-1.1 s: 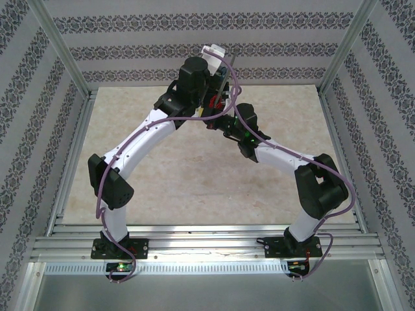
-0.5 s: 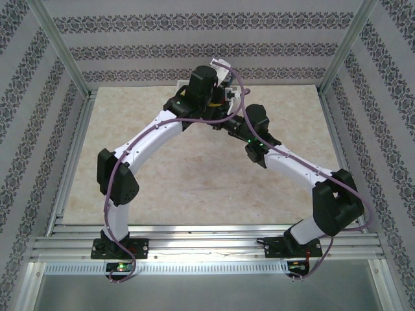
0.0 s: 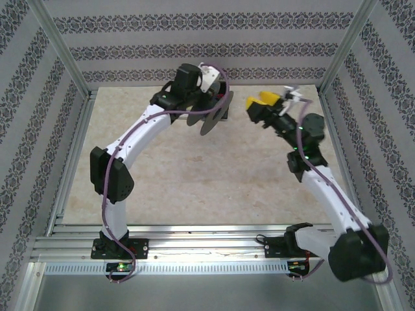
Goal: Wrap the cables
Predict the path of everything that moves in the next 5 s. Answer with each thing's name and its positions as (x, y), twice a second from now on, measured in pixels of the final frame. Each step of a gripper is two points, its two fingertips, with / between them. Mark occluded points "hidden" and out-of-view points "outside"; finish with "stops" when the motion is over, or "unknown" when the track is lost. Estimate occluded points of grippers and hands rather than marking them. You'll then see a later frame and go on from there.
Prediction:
dark gray cable spool: (211, 108) (215, 121) (215, 122) (217, 122) (216, 125) (213, 134) (209, 142) (209, 144) (208, 142) (210, 141) (214, 138)
robot's left gripper: (208, 88)/(209, 89) (210, 96)/(211, 97) (212, 96)/(213, 97) (212, 95)/(213, 96) (189, 84)/(201, 93) (157, 88)/(178, 96) (174, 99)/(179, 103) (184, 100)/(187, 106) (195, 110)/(198, 115) (194, 112)/(196, 115) (194, 116)/(195, 119)
robot's right gripper: (246, 99)/(257, 94) (256, 108)/(268, 102) (237, 124)/(241, 113) (229, 124)/(229, 124) (232, 125)/(232, 124) (229, 133)/(230, 133) (223, 148)/(223, 148) (222, 141)/(222, 141) (222, 139)/(221, 139) (225, 137)/(225, 137) (227, 136)/(227, 135)

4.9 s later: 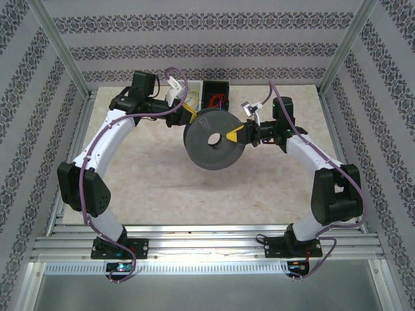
dark gray cable spool: (214, 139) (217, 137) (217, 134) (218, 135) (220, 130) (220, 137) (214, 150) (209, 160) stops
robot's left gripper: (194, 114)/(195, 117) (193, 123)/(195, 125) (194, 127)/(195, 129) (194, 130)/(195, 133) (184, 132)/(193, 139) (160, 119)/(176, 128) (137, 118)/(160, 121) (135, 122)/(158, 123) (122, 133)/(146, 133) (107, 159)/(129, 154) (114, 146)/(136, 143)
robot's right gripper: (227, 136)/(227, 135) (228, 133)/(228, 132) (229, 129)/(229, 129) (229, 129)/(229, 128) (230, 123)/(230, 122) (229, 129)/(229, 129) (217, 148)/(217, 148) (216, 149)/(221, 152) (250, 135)/(268, 135) (271, 144)/(292, 146) (266, 140)/(288, 140)

